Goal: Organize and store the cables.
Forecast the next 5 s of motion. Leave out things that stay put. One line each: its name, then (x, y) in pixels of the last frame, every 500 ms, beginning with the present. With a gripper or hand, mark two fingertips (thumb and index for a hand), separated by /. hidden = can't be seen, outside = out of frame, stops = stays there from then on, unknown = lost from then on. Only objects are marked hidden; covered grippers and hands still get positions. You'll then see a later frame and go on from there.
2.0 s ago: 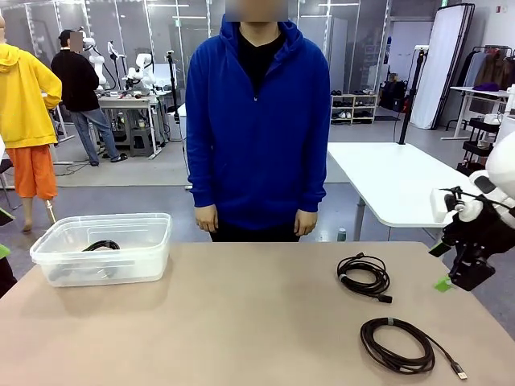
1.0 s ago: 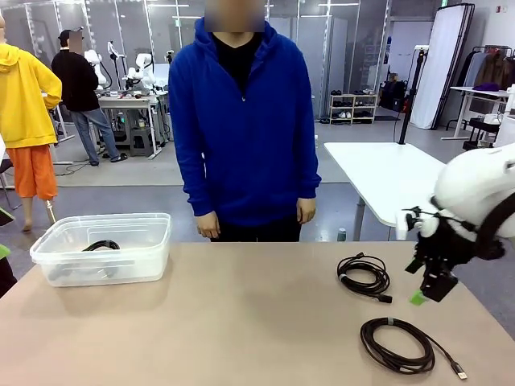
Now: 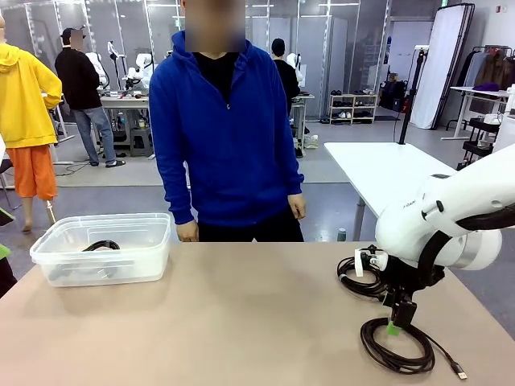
coiled black USB cable with silver plug: (402, 347) (402, 347) (404, 344) (407, 334) (410, 325) (408, 315) (381, 302) (319, 293) (272, 299) (255, 314) (253, 320)
hand on the left: (198, 239)/(195, 244) (229, 234)/(226, 238) (244, 230)/(241, 234) (236, 230)/(232, 234) (227, 229)/(223, 233) stops
hand on the right: (294, 216)/(299, 219) (312, 229)/(317, 233) (320, 237)/(325, 241) (312, 236)/(317, 241) (303, 236)/(308, 241) stops
robot's right gripper: (389, 308)/(392, 335) (391, 320)/(391, 333) (390, 323)/(390, 324) (390, 320)/(391, 325) (395, 303)/(396, 308) (398, 283)/(399, 288) (373, 270)/(374, 275) (306, 260)/(306, 265) (264, 266)/(264, 270) (250, 288)/(249, 292) (250, 282)/(247, 304)

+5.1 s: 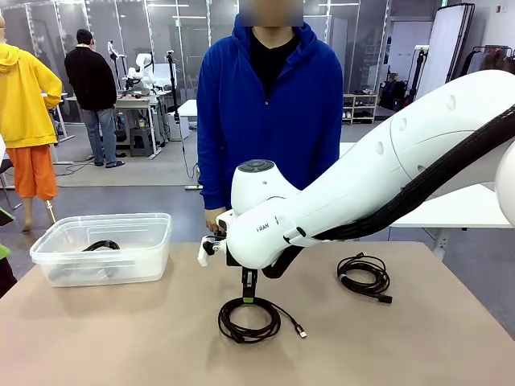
robot's left gripper: (1, 257)/(8, 224) (1, 257)/(8, 224) (15, 251)/(23, 216) (96, 256)/(102, 221) (158, 268)/(160, 234) (179, 274)/(181, 240) (193, 269)/(195, 236) (194, 269)/(195, 236) (201, 279)/(203, 246) (226, 296)/(225, 264) (241, 302)/(239, 273)
robot's right gripper: (250, 278)/(247, 304) (253, 272)/(250, 300) (269, 264)/(264, 292) (319, 258)/(313, 286) (388, 254)/(380, 281) (441, 252)/(436, 276) (497, 274)/(507, 307) (500, 277)/(512, 313) stops

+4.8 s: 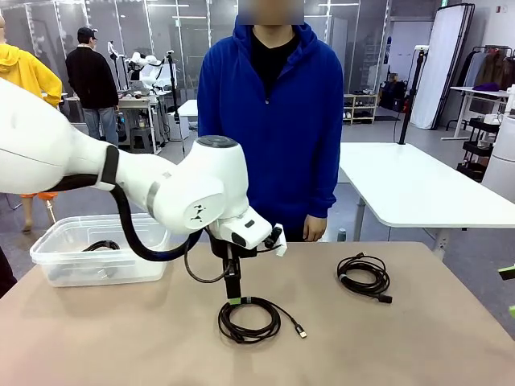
coiled black USB cable with silver plug: (253, 321) (253, 321) (253, 321) (253, 321) (254, 324) (253, 315) (249, 301) (245, 286) (228, 266) (166, 226) (105, 220)
robot's left gripper: (236, 301)/(235, 271) (246, 304)/(243, 277) (249, 310)/(247, 285) (251, 306)/(251, 304) (251, 305)/(251, 303) (250, 298)/(250, 295) (241, 253)/(242, 249) (243, 257)/(244, 254) (236, 247)/(237, 243) (180, 206)/(181, 203) (118, 203)/(121, 200)

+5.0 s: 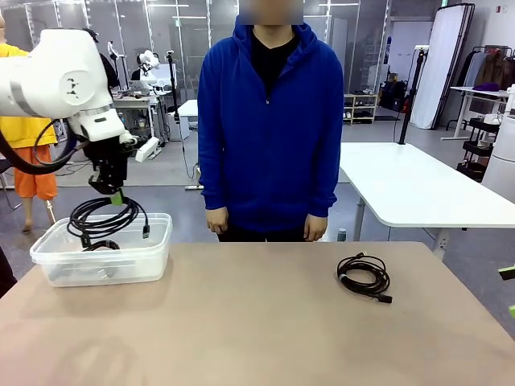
coiled black USB cable with silver plug: (105, 220) (101, 220) (86, 216) (89, 225) (91, 234) (96, 242) (98, 247) stops
robot's left gripper: (118, 203)/(121, 200) (113, 203)/(115, 201) (100, 199)/(103, 196) (87, 210)/(88, 207) (92, 221)/(92, 218) (87, 233)/(88, 225) (86, 229)/(88, 214) (86, 226)/(88, 209) stops

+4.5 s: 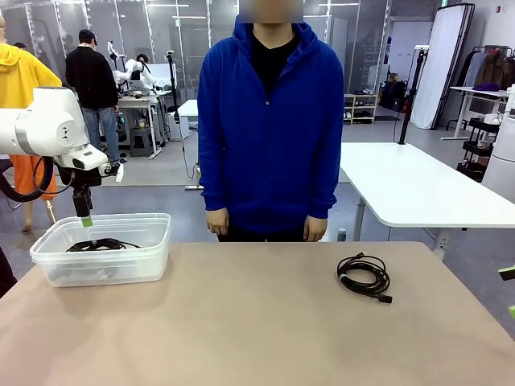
robot's left gripper: (86, 225)/(89, 209) (86, 225)/(89, 209) (83, 212)/(79, 196) (59, 226)/(49, 211) (45, 241)/(36, 223) (42, 261)/(36, 241) outside outside outside stops
robot's right gripper: (501, 278)/(513, 313) (501, 278)/(513, 313) (501, 278)/(512, 313) (501, 278)/(512, 313) (501, 278)/(512, 313) (468, 263)/(477, 296) (386, 244)/(386, 269) (364, 247)/(352, 265) (364, 247)/(349, 265) (366, 260)/(346, 272) (361, 255)/(335, 259)

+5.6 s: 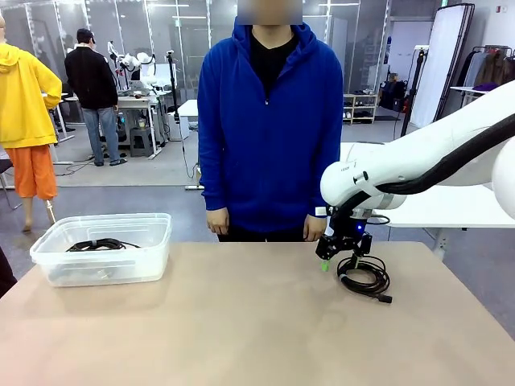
small coiled black cable: (364, 277) (364, 277) (364, 277) (362, 275) (360, 267) (355, 260) (356, 261) (335, 261) (295, 270) (270, 286) (263, 295)
robot's right gripper: (354, 267)/(326, 269) (353, 276)/(329, 279) (348, 279)/(334, 281) (343, 280)/(341, 281) (341, 272)/(337, 273) (335, 264)/(331, 265) (336, 265)/(332, 266) (313, 267)/(309, 269) (271, 280)/(266, 282) (244, 297)/(239, 299) (243, 302)/(233, 307)

